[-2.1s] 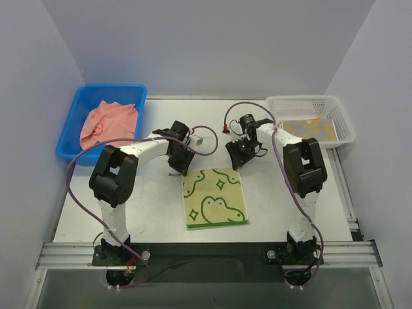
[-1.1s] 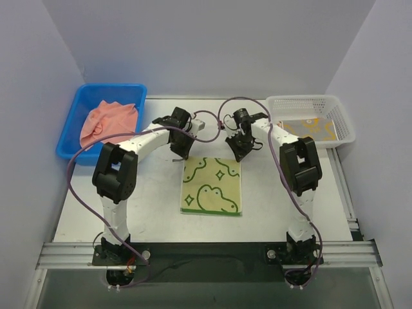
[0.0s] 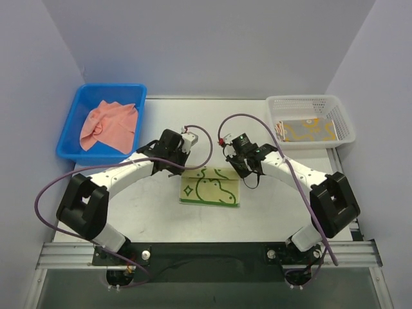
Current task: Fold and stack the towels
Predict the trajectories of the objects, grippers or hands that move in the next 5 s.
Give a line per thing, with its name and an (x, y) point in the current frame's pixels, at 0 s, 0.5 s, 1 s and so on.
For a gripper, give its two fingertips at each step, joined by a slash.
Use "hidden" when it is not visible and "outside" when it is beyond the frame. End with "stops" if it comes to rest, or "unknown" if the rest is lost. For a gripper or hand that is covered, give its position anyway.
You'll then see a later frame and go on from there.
robot's left gripper: (182, 169)/(183, 169) (180, 170)/(181, 171) (178, 198)/(179, 199) (183, 195)/(184, 195) (184, 185)/(185, 185) (185, 194)/(186, 194) (178, 194)/(191, 197) (192, 185)/(200, 186) (188, 209)/(194, 209) (197, 175)/(204, 174) (191, 180)/(195, 178)
robot's right gripper: (240, 172)/(240, 172) (237, 178)/(237, 178) (237, 195)/(237, 195) (241, 187)/(241, 187) (242, 179)/(242, 179) (244, 182)/(244, 182) (240, 185)/(249, 184) (233, 180)/(237, 180) (236, 195)/(241, 197) (214, 164)/(227, 169) (220, 165)/(228, 172)

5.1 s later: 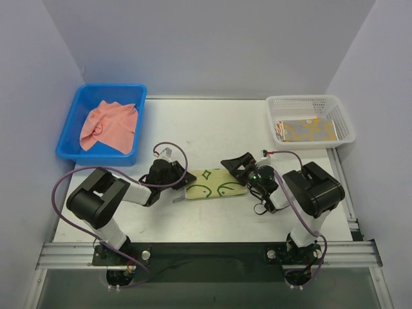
yellow towel with green pattern: (215, 184) (212, 183) (211, 183) (209, 181) (203, 182) (203, 181) (203, 181) (203, 179) (196, 176) stops
robot's left gripper: (192, 179)/(195, 177) (189, 174)/(193, 172) (189, 193)/(193, 192) (181, 189)/(184, 187) (181, 170)/(197, 171) (223, 182)/(237, 195) (227, 188)/(237, 199) (229, 190)/(229, 191) (221, 190)/(221, 190) (220, 186)/(220, 186) (221, 185)/(221, 185)
robot's right gripper: (226, 164)/(234, 171) (234, 161)/(242, 168) (229, 181)/(237, 188) (236, 175)/(241, 184) (254, 155)/(270, 163) (271, 177)/(291, 186) (273, 180)/(293, 189) (271, 180)/(290, 190) (250, 180)/(262, 193) (233, 173)/(242, 188) (218, 167)/(225, 182)

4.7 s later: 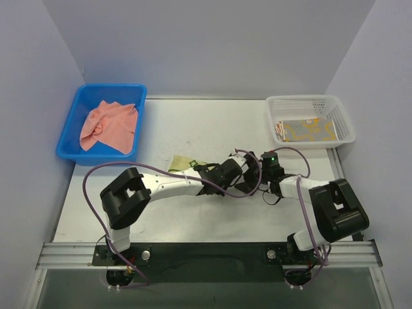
yellow towel with green pattern: (195, 175) (196, 175) (198, 176) (215, 167) (252, 137) (272, 129) (290, 126) (301, 128) (306, 129) (312, 130) (313, 129)
robot's left gripper: (220, 185)/(220, 185) (221, 184)/(221, 184) (220, 184)/(225, 187) (192, 157)/(213, 161) (154, 163)/(175, 166) (148, 166)/(169, 169) (149, 168)/(170, 171) (149, 169)/(170, 172) (149, 169)/(170, 172) (149, 169)/(170, 172) (154, 160)/(174, 162)
robot's right gripper: (227, 171)/(236, 186) (215, 166)/(220, 180) (218, 178)/(218, 178) (232, 163)/(232, 164) (262, 122)/(262, 122) (298, 109)/(299, 109) (309, 115)/(310, 114) (319, 115)/(319, 115) (324, 114)/(324, 114) (319, 116)/(337, 110) (314, 103)/(338, 104)

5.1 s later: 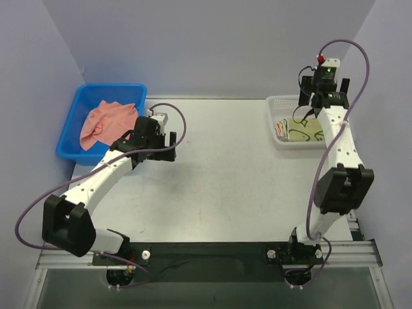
pink panda towel: (111, 126) (111, 126) (111, 126) (111, 126) (111, 126) (111, 125) (113, 125) (114, 119) (126, 74) (200, 145) (203, 193)
robot's left gripper: (153, 153)/(175, 155) (134, 147)/(156, 145) (133, 156)/(155, 153) (129, 145)/(151, 141) (103, 132)/(121, 121) (91, 137)/(104, 122) (99, 129)/(99, 129) (97, 108)/(97, 108) (131, 41)/(132, 41) (189, 158)/(192, 157) (172, 200)/(187, 197)
robot's right gripper: (310, 99)/(335, 102) (296, 120)/(299, 121) (286, 128)/(287, 128) (285, 103)/(302, 109) (265, 132)/(286, 137) (243, 157)/(262, 159) (242, 160)/(261, 162) (243, 159)/(262, 160) (247, 161)/(266, 162) (250, 168)/(269, 168) (238, 185)/(255, 182)

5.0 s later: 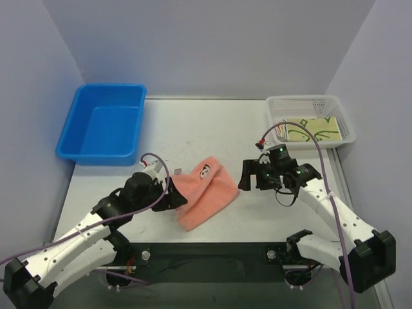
pink panda towel: (203, 193) (203, 193) (203, 193) (203, 193) (204, 199) (210, 217) stops
robot's left gripper: (173, 202)/(187, 200) (160, 189)/(172, 184) (166, 180)/(177, 175) (172, 177)/(172, 177) (170, 184)/(170, 184) (175, 194)/(175, 194) (176, 196)/(176, 196) (175, 196)/(175, 196) (173, 196)/(173, 196) (166, 192)/(177, 190) (169, 192)/(183, 192)
robot's right gripper: (238, 184)/(256, 182) (228, 172)/(241, 168) (214, 161)/(226, 157) (207, 164)/(211, 163) (211, 174)/(211, 174) (231, 203)/(235, 202) (226, 184)/(236, 181) (226, 188)/(235, 185) (226, 187)/(229, 185) stops

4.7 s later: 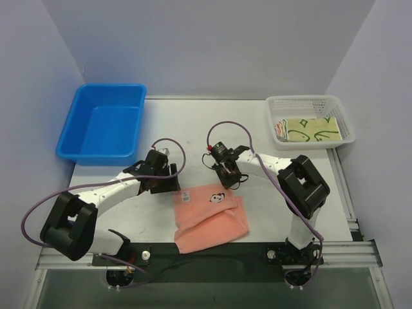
pink panda towel: (210, 217) (210, 217) (210, 213) (209, 201) (209, 131) (208, 137) (213, 170) (216, 171) (216, 164) (217, 175) (218, 186)
robot's left gripper: (165, 191)/(180, 188) (170, 190)/(182, 191) (177, 190)/(177, 190) (181, 163)/(181, 163) (170, 89)/(170, 89) (161, 107)/(162, 107) (175, 95)/(175, 95) (184, 117)/(184, 117) (186, 111)/(186, 111) (190, 142)/(190, 142) (189, 176)/(189, 176)
robot's right gripper: (226, 186)/(226, 186) (226, 186)/(226, 186) (226, 186)/(226, 186) (229, 169)/(229, 169) (246, 91)/(246, 91) (260, 105)/(261, 105) (250, 96)/(251, 96) (236, 120)/(236, 120) (239, 115)/(240, 115) (246, 139)/(246, 139) (245, 173)/(245, 173)

